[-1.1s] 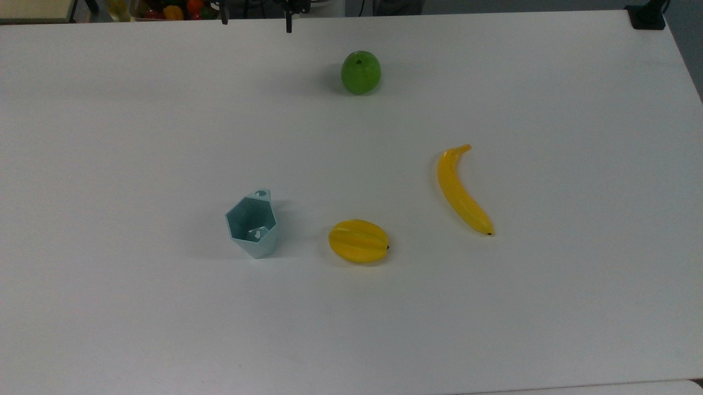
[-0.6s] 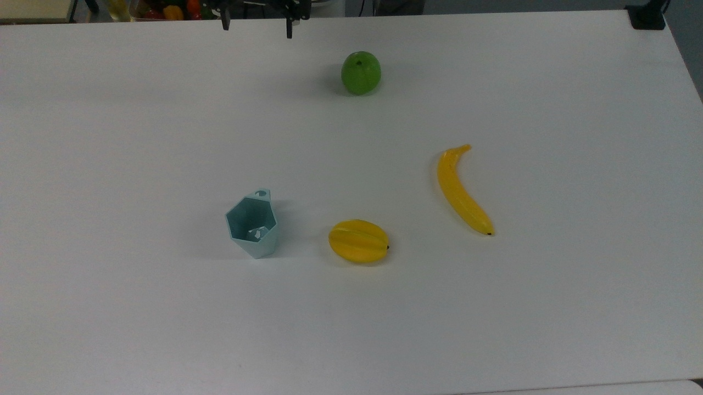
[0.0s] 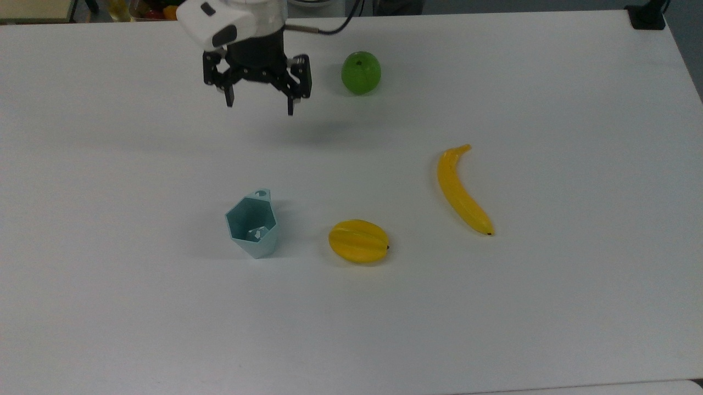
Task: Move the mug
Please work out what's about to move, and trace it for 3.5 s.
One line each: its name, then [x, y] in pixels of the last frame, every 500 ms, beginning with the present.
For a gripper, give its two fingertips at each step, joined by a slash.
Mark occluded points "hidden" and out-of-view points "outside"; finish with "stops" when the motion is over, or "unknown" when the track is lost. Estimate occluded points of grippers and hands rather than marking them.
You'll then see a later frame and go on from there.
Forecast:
teal hexagonal mug: [254, 225] [254, 225] [256, 229] [266, 211] [280, 154] [286, 139] stops
gripper: [234, 104]/[288, 112] [246, 178]/[295, 186] [264, 208]/[282, 210] [267, 200]/[279, 202] [279, 129]/[290, 131] [279, 113]/[304, 116] [257, 75]/[306, 85] [251, 24]/[307, 35]

